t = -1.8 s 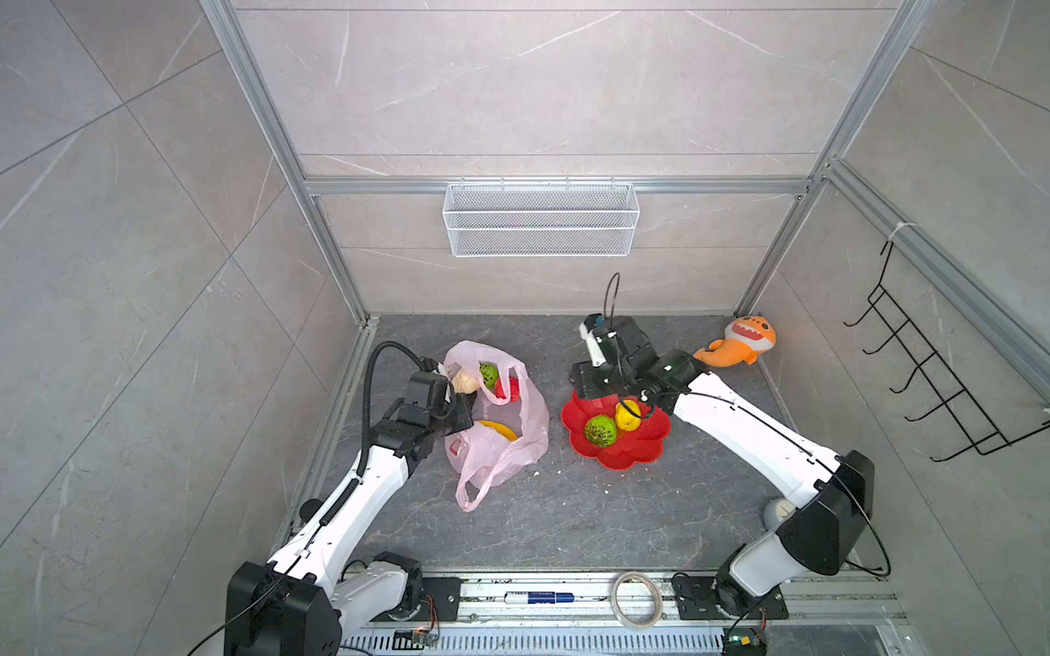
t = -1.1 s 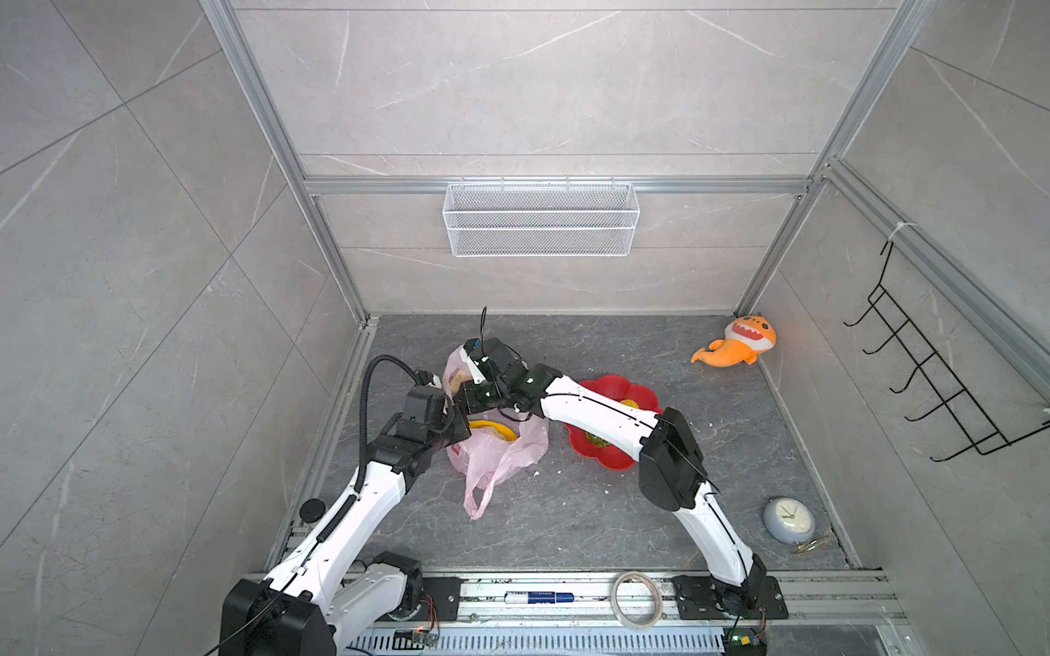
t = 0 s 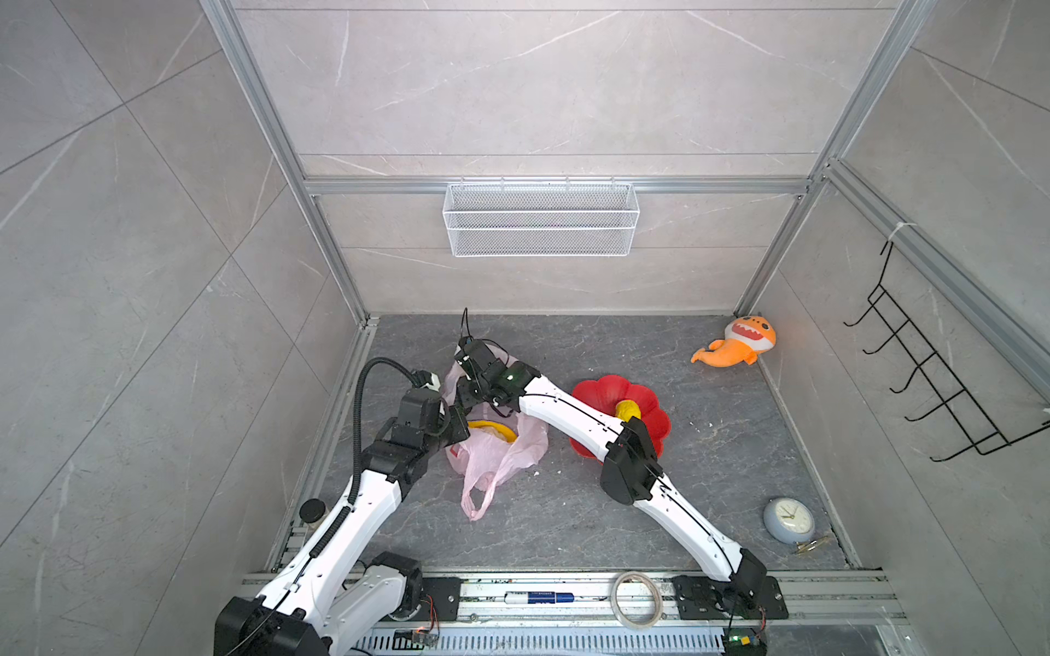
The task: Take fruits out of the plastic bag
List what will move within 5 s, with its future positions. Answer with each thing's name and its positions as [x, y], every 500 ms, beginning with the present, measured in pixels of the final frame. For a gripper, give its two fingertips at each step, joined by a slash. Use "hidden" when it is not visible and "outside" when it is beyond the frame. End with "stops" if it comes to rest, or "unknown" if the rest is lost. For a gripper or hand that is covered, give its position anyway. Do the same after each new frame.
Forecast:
beige fruit: hidden hidden hidden hidden [471, 383] [480, 389] [499, 381] [572, 376] [593, 383] [599, 393] [602, 401]
robot's right gripper: [450, 393]/[483, 382] [454, 385]/[487, 376] [454, 387]/[482, 379] [460, 387]/[479, 381] [468, 393]/[487, 386] [479, 390]/[498, 383] [495, 385]/[514, 377] [573, 376]/[595, 371] [606, 385]/[626, 383] [602, 397]/[622, 395] [600, 400]/[618, 398]

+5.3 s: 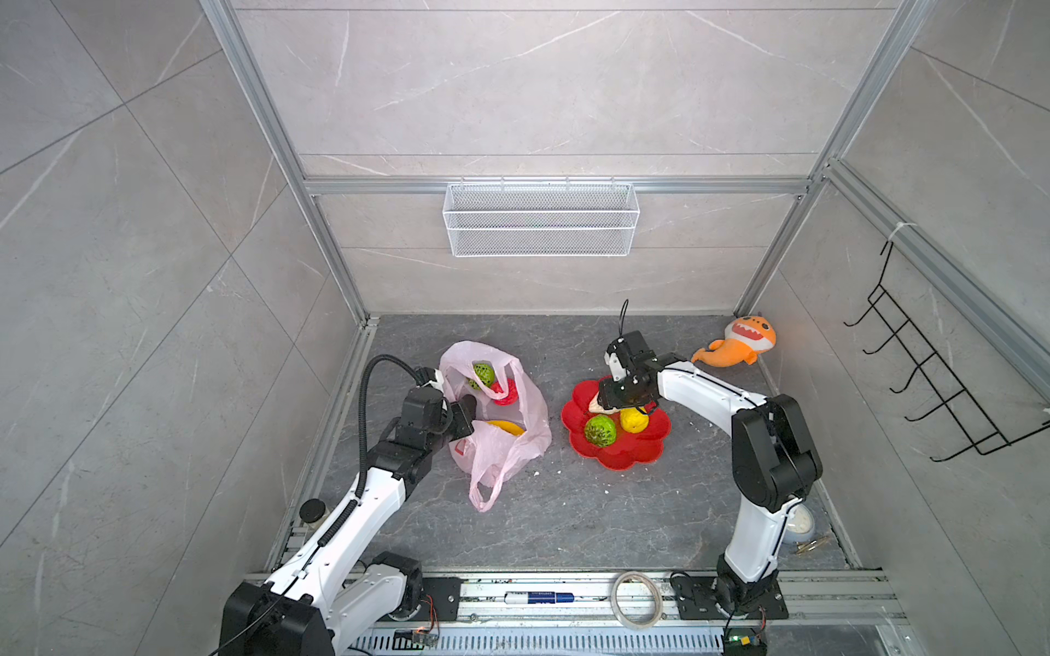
robot's left gripper: [465, 410]/[466, 409] [464, 410]/[465, 410] [461, 412]/[462, 412] [468, 420]/[468, 420] [470, 440]/[471, 440] [471, 437]/[471, 437] [473, 428]/[474, 428] [476, 421]/[477, 421] stops
robot's right gripper: [600, 402]/[619, 400] [598, 402]/[624, 399] [601, 396]/[628, 392] [536, 388]/[555, 381] [477, 411]/[493, 406] [476, 407]/[493, 401] [484, 389]/[512, 380] [490, 394]/[518, 384] stops

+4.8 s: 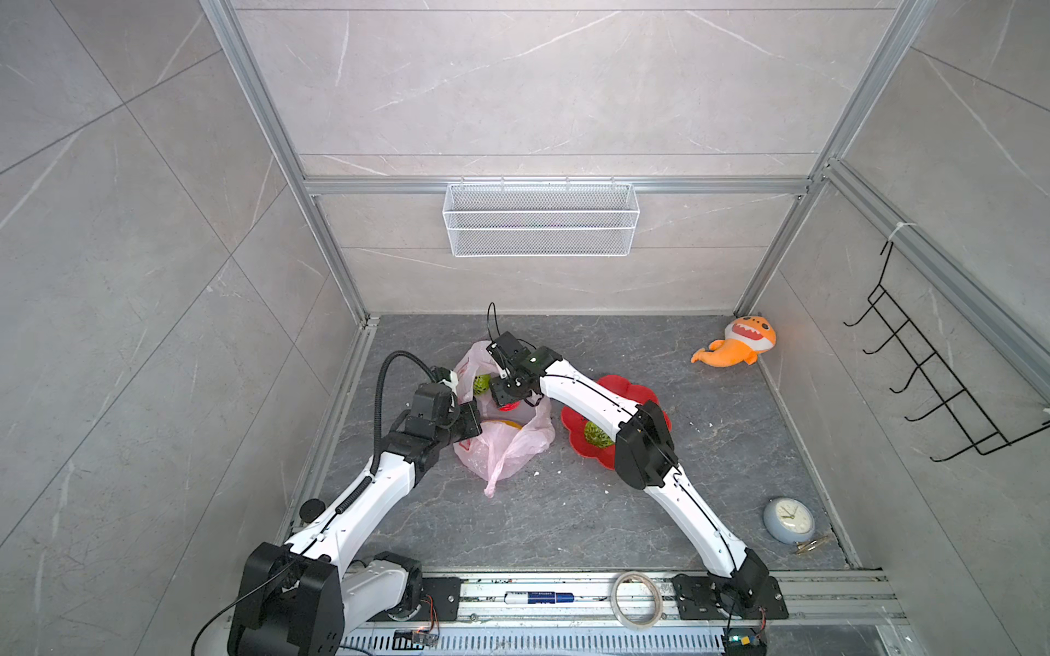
robot's right gripper: [495, 397]/[514, 390] [491, 388]/[510, 380] [487, 386]/[507, 379] [496, 387]/[516, 380] [519, 391]/[539, 383] [513, 389]/[533, 383] [497, 406]/[516, 401] [497, 401]/[516, 395] [494, 402]/[524, 390] [511, 388]/[523, 383] [486, 407]/[498, 402]

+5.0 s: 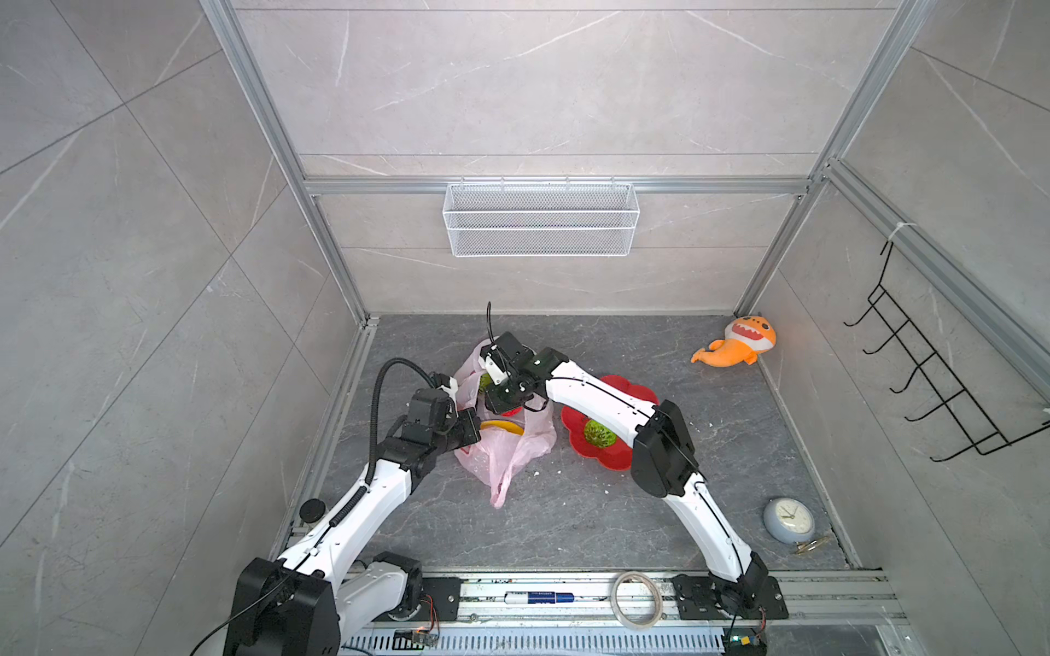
red apple: [509, 402] [509, 402] [509, 402] [510, 400] [510, 400] [507, 392] [509, 391] [533, 400] [573, 414] [613, 429] [632, 437]
robot's left gripper: [480, 422]/[480, 421] [480, 426]/[480, 426] [478, 426]/[479, 426] [478, 425]/[479, 425] [478, 425]/[479, 425] [480, 416]/[480, 416] [480, 402]/[481, 402] stops
robot's right gripper: [486, 407]/[498, 402] [481, 395]/[507, 384] [491, 403]/[522, 389] [497, 405]/[525, 393] [502, 401]/[518, 394] [498, 394]/[516, 387] [498, 398]/[516, 390] [523, 398]/[542, 389] [591, 409]/[612, 404] [614, 434]/[636, 432] [617, 438]/[639, 437]

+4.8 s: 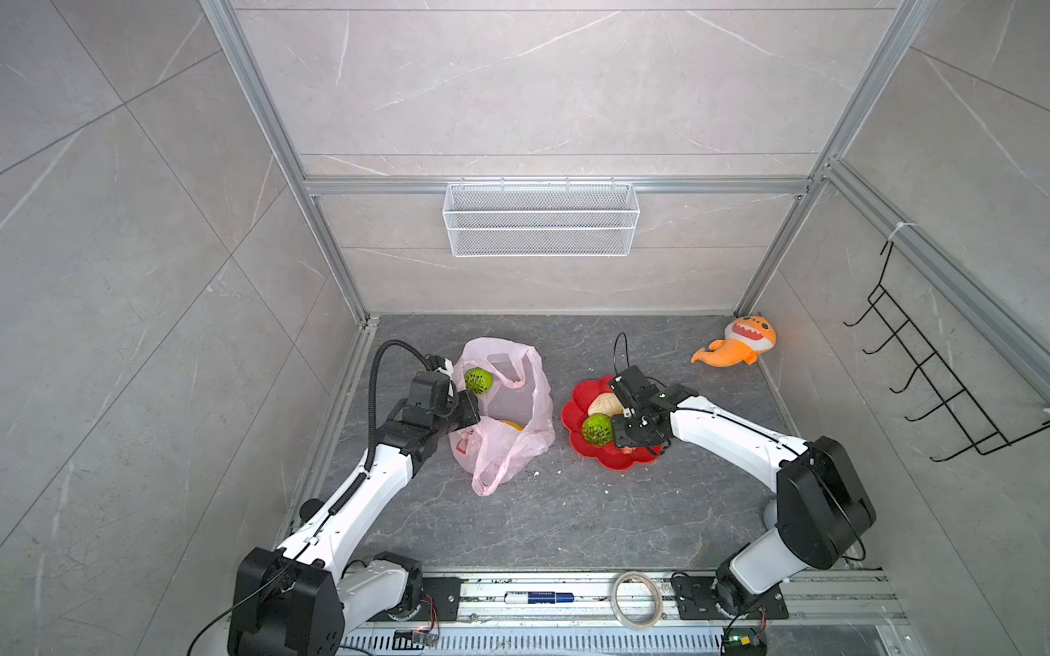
robot's left gripper: [474, 403]/[475, 402] [474, 402]/[475, 402] [472, 405]/[473, 404] [469, 420]/[470, 420] [467, 443]/[468, 443] [461, 448]/[462, 447] [451, 436]/[451, 436] stops
robot's right gripper: [616, 438]/[638, 436] [615, 441]/[644, 439] [613, 435]/[643, 433] [519, 386]/[537, 380] [487, 430]/[500, 425] [499, 446]/[515, 439] [466, 415]/[488, 407] [456, 413]/[483, 410] [454, 415]/[478, 415] [458, 414]/[476, 414] [467, 424]/[485, 421]

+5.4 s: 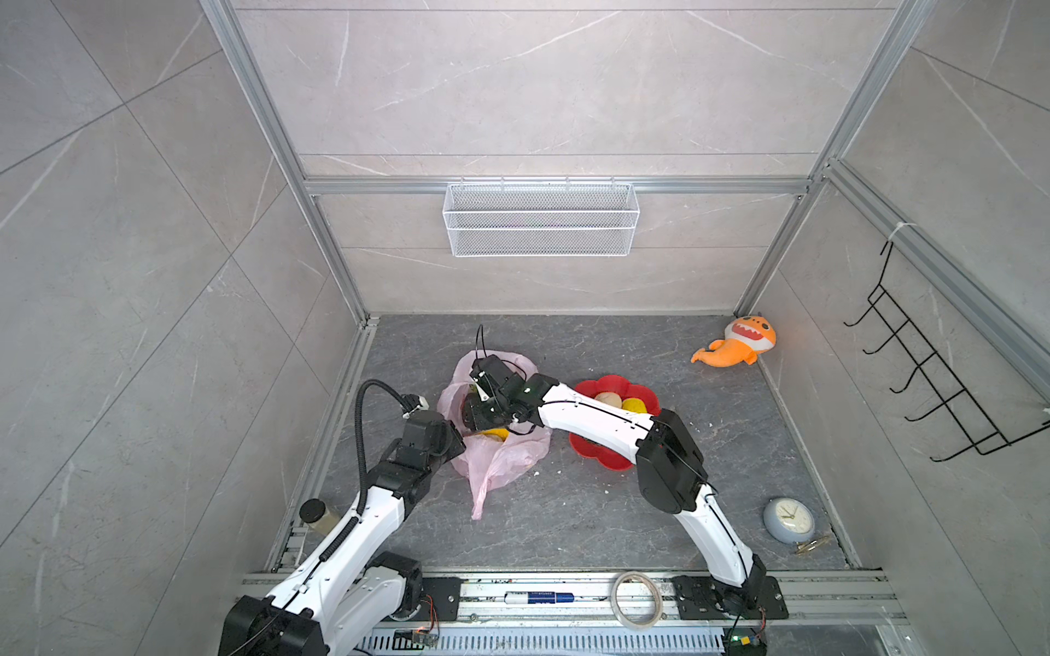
dark avocado: [472, 410] [479, 400] [511, 392] [578, 391] [580, 402] [580, 409] [579, 410] [580, 410] [581, 412] stops
robot's right gripper: [465, 421]/[483, 416] [472, 411]/[490, 406] [504, 402]/[522, 397] [572, 399]/[590, 398] [573, 415]/[591, 414] [573, 418]/[591, 417] [572, 419]/[590, 418] [571, 420]/[591, 418] [570, 418]/[594, 416] [566, 395]/[587, 392] [474, 396]/[489, 390]

